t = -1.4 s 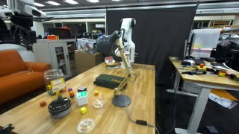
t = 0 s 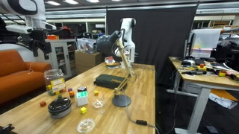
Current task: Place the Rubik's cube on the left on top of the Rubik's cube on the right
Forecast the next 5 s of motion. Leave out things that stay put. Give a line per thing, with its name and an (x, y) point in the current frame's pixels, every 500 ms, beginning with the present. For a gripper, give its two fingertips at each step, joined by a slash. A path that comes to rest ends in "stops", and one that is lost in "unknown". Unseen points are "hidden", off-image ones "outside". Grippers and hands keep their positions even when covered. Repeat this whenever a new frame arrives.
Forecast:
gripper: (47, 59)/(37, 56) (49, 59)/(39, 57) (64, 66)/(59, 63) (70, 67)/(66, 64) (70, 68)/(68, 65) (77, 73)/(77, 69) (77, 73)/(78, 70) (77, 83)/(81, 79) (78, 90)/(83, 86) stops

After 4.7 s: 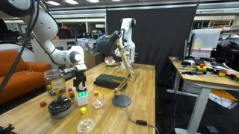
black Rubik's cube: (83, 91) (83, 91) (84, 91) (84, 84) (81, 83) (80, 86) (79, 88) (78, 90) (80, 89) stops
gripper: (79, 91)/(84, 87) (80, 91)/(83, 88) (82, 91)/(84, 90) (83, 82)/(84, 81) (81, 83)/(81, 82) (80, 87)/(80, 86) (77, 89)/(77, 88) (78, 90)/(78, 89) (80, 90)/(79, 89) (82, 90)/(81, 89) (82, 91)/(80, 89)

